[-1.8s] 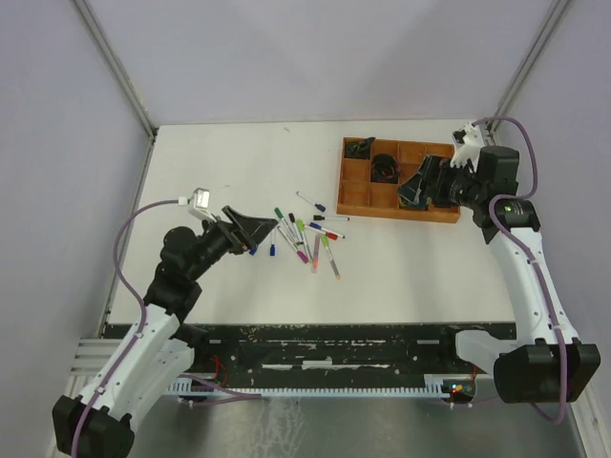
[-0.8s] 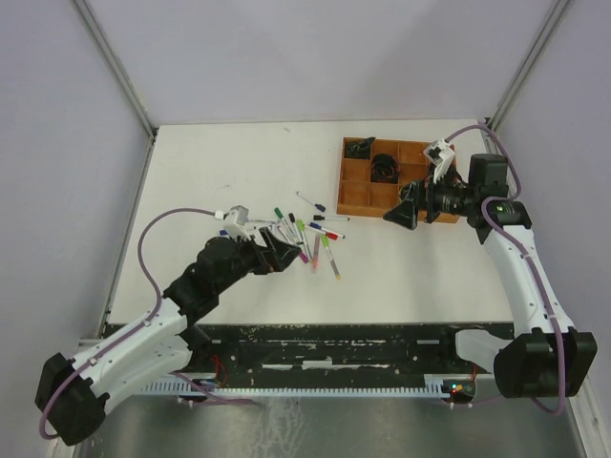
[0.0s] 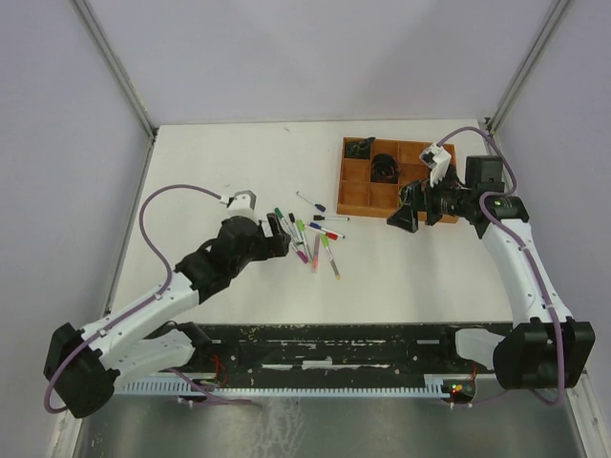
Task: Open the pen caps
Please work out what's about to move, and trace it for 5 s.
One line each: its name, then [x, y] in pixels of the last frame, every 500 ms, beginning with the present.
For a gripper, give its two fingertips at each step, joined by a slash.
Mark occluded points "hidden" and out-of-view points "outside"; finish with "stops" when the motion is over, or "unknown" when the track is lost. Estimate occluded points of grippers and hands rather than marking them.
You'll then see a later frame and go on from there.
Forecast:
blue pen cap: hidden hidden [272, 250] [272, 250] hidden hidden hidden hidden [335, 280] hidden hidden
robot's left gripper: [259, 240]/[288, 237] [252, 239]/[281, 238] [266, 239]/[276, 241] [267, 245]/[275, 246] [266, 250]/[274, 251] [268, 251]/[276, 252] [273, 251]/[273, 251] [300, 254]/[300, 254] [327, 275]/[327, 275] [336, 284]/[336, 284] [339, 285]/[339, 285]
robot's right gripper: [388, 220]/[406, 206] [389, 219]/[408, 206] [387, 220]/[406, 208] [387, 221]/[405, 208] [386, 221]/[404, 209] [385, 222]/[403, 209] [384, 223]/[401, 210] [372, 263]/[372, 233] [370, 276]/[356, 252] [358, 277]/[347, 263] [352, 272]/[347, 266]

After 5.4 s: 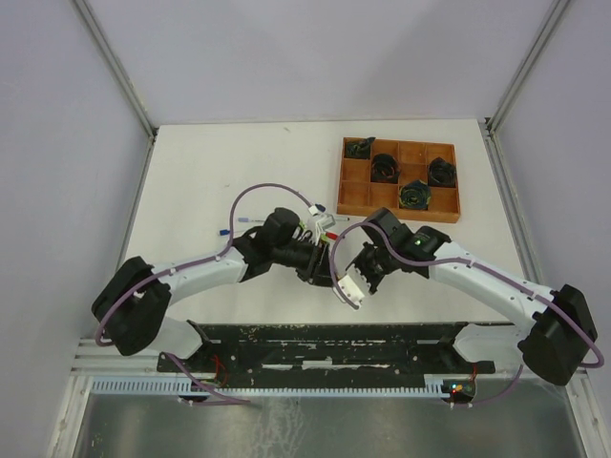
thin white pen: hidden hidden [338, 234] [335, 233] [332, 235] [332, 235] [332, 235] [330, 235] [320, 237] [316, 242] [341, 234]
robot's left gripper: [336, 282]/[340, 285] [301, 240]/[318, 253] [297, 231]/[304, 229] [312, 224]/[317, 221] [317, 221]/[320, 219] [321, 223]/[324, 221] [320, 222]/[322, 220] [319, 221]/[320, 220] [290, 223]/[291, 222] [245, 206]/[245, 204] [237, 193]/[237, 192]
robot's right gripper: [350, 270]/[350, 270] [354, 255]/[354, 255] [337, 237]/[337, 237] [335, 237]/[335, 237] [332, 239]/[332, 239] [331, 237]/[331, 237] [331, 239]/[331, 239] [330, 239]/[330, 239] [309, 237]/[309, 237] [321, 246]/[321, 246] [346, 228]/[346, 228]

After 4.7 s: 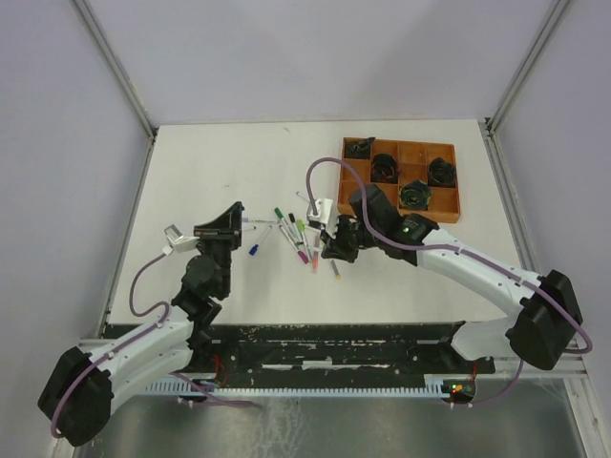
thin white pen: [324, 248] [351, 225] [371, 233] [382, 236] [390, 240] [390, 243] [390, 246] [390, 249] stops
robot's left gripper: [238, 204]/[238, 202] [240, 188]/[240, 186] [247, 176]/[249, 174] [251, 184]/[252, 182] [252, 183]/[253, 181] [249, 186]/[250, 184] [248, 187]/[250, 185] [244, 187]/[248, 182] [241, 187]/[246, 182] [239, 174]/[247, 167] [257, 210]/[277, 206]
robot's right gripper: [324, 251]/[324, 251] [351, 228]/[351, 228] [371, 235]/[371, 235] [388, 246]/[388, 246] [391, 239]/[391, 239] [390, 243]/[390, 243] [390, 246]/[391, 245] [388, 250]/[393, 246] [389, 251]/[395, 245] [388, 242]/[398, 232] [380, 238]/[387, 226]

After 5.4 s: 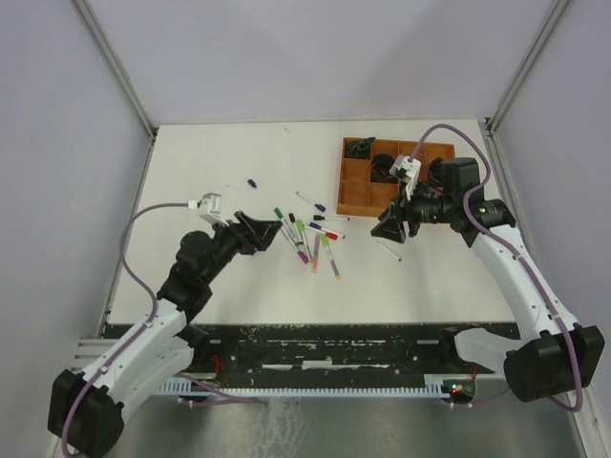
pink-orange highlighter: [316, 252] [316, 252] [316, 252] [316, 252] [316, 252] hidden hidden hidden [339, 263] [351, 281] [354, 283]
translucent pink highlighter cap: [314, 268] [314, 268] [314, 268] [314, 268] [314, 268] [314, 268] [314, 268] hidden [327, 278] [337, 293] [339, 293]
robot's left gripper: [262, 224]/[280, 222] [288, 247]/[310, 248] [295, 239]/[313, 240] [311, 244]/[318, 246] [313, 252]/[320, 253] [313, 255]/[320, 257] [317, 257]/[317, 257] [320, 242]/[320, 242] [338, 270]/[338, 270] [348, 286]/[348, 286] [353, 287]/[353, 287]
robot's right gripper: [372, 231]/[379, 218] [373, 234]/[381, 220] [375, 234]/[384, 221] [376, 234]/[385, 222] [376, 236]/[385, 224] [376, 236]/[385, 224] [376, 236]/[385, 224] [376, 238]/[384, 225] [375, 281]/[367, 251] [368, 288]/[356, 267] [359, 279]/[358, 279]

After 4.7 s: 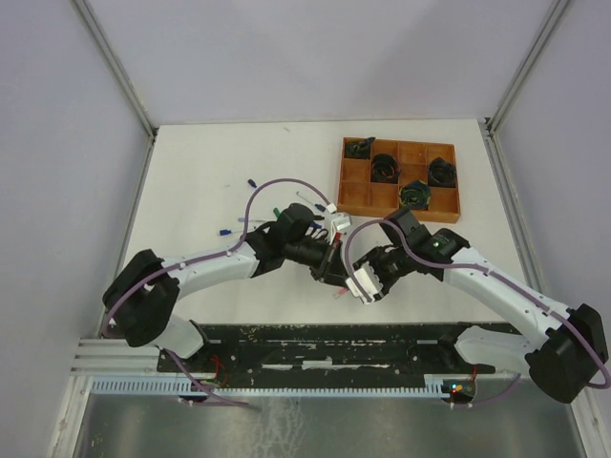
pink-orange highlighter: [353, 283] [354, 283] [358, 250] [346, 237] [342, 234] [342, 235] [342, 235] [337, 236] [340, 232] [360, 224] [365, 225]
translucent pink highlighter cap: [339, 294] [339, 293] [340, 249] [328, 230] [325, 227] hidden hidden hidden [248, 200] hidden hidden
robot's left gripper: [352, 286]/[352, 286] [351, 278]/[357, 284] [311, 250]/[319, 255] [307, 229]/[312, 227] [318, 218]/[322, 215] [328, 220]/[330, 218] [330, 220]/[330, 219] [319, 219]/[320, 218] [245, 195]/[245, 194] [223, 196]/[224, 195] [238, 194]/[240, 192]
robot's right gripper: [363, 285]/[354, 270] [359, 279]/[359, 278] [364, 255]/[364, 253] [346, 245]/[346, 244] [344, 246]/[344, 245] [343, 245]/[343, 244] [342, 245]/[343, 244] [337, 245]/[338, 244] [343, 244]/[344, 243] [362, 231]/[363, 231] [370, 235]/[370, 234]

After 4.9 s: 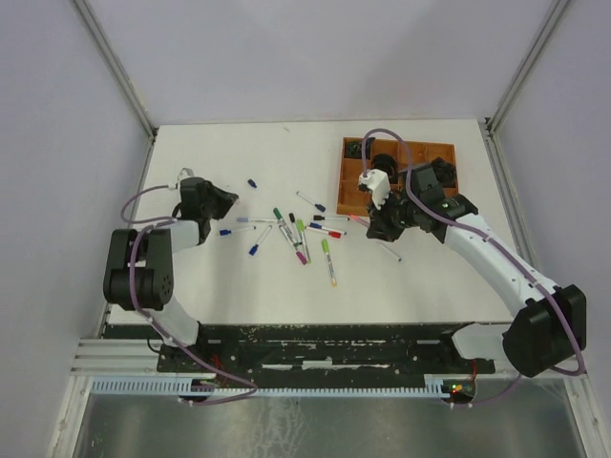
pink-orange highlighter: [365, 224] [365, 226] [365, 227] [365, 228] [366, 228] [396, 234] [391, 245] [387, 252] [388, 252] [386, 256] [386, 257]
robot's left gripper: [235, 198]/[237, 197] [242, 189]/[244, 187] [243, 187]/[244, 186] [240, 189]/[247, 179] [237, 188]/[245, 177] [230, 198]/[243, 184] [237, 223]/[248, 215] [238, 232]/[248, 223] stops
robot's right gripper: [369, 233]/[369, 232] [370, 236]/[371, 236] [371, 237]/[371, 236] [371, 237]/[372, 236] [373, 238]/[374, 237] [402, 242]/[403, 241] [393, 255]/[394, 254] [389, 262]/[390, 262] [391, 261]/[392, 260] [391, 264]/[394, 261] [389, 260]/[396, 255]

